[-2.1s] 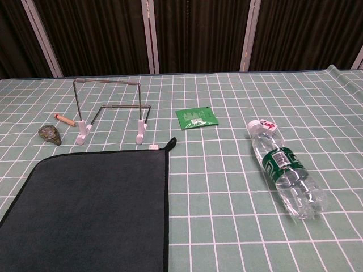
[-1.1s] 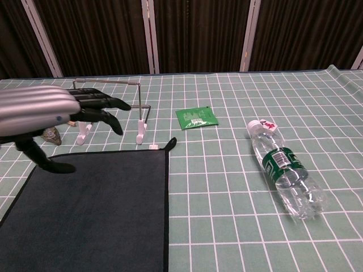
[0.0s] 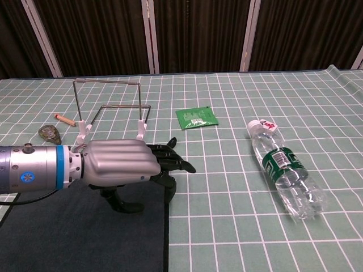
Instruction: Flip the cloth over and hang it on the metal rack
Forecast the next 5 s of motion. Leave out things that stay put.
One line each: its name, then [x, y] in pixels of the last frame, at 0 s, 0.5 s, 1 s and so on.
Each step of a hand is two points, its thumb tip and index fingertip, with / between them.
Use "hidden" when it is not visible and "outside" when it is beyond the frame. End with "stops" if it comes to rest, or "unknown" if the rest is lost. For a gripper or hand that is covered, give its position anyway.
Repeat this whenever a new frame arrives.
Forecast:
blue and dark grey cloth: [91, 215] [91, 215] [90, 215] [84, 214] [69, 214] [54, 213] [46, 212] stops
left robot hand: [143, 208]/[167, 202] [150, 211]/[169, 206] [148, 207]/[157, 205] [134, 202]/[142, 199] [86, 200]/[96, 196] [28, 209]/[40, 204] [1, 212]/[13, 209] [0, 214]/[11, 210] [0, 212]/[8, 206] [0, 171]/[8, 156] [67, 175]/[86, 162]

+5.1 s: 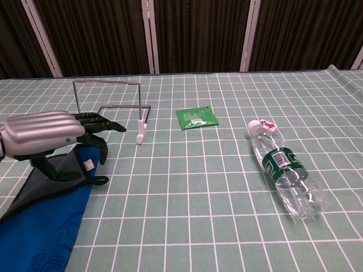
left robot hand: [80, 176]/[102, 163] [91, 184]/[105, 177] [94, 182]/[107, 176] [96, 185]/[108, 180] [92, 187]/[96, 184] [84, 181]/[88, 178] [66, 172]/[71, 168] [45, 164]/[50, 160] [17, 151]/[48, 112] [21, 141]/[58, 94] [61, 147]/[83, 124]

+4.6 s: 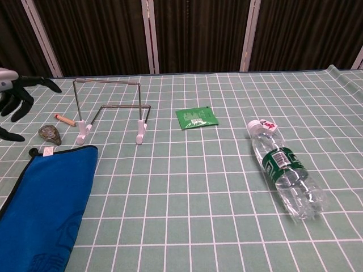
blue and dark grey cloth: [45, 209] [45, 209] [45, 209] [46, 210] [47, 210] [47, 210] [47, 209] [53, 204] [81, 159] [61, 74] [89, 68]
left robot hand: [24, 139]/[61, 92] [71, 148]/[88, 132] [79, 153]/[92, 141] [85, 161]/[98, 149] [89, 160]/[100, 151] [90, 161]/[92, 153] [86, 158]/[89, 150] [81, 146]/[83, 138] [64, 87]/[67, 77] [31, 7]/[35, 0] [69, 0]/[75, 0]

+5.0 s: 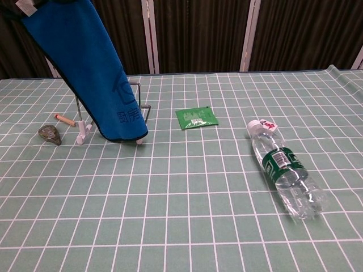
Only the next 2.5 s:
blue and dark grey cloth: [89, 68] [97, 77] [105, 85] [107, 95] [108, 103] [108, 107]
left robot hand: [69, 0]/[75, 0] [87, 12]/[93, 8] [104, 27]/[110, 21] [115, 55]/[122, 48] [123, 69]/[133, 50] [134, 67]/[147, 29]

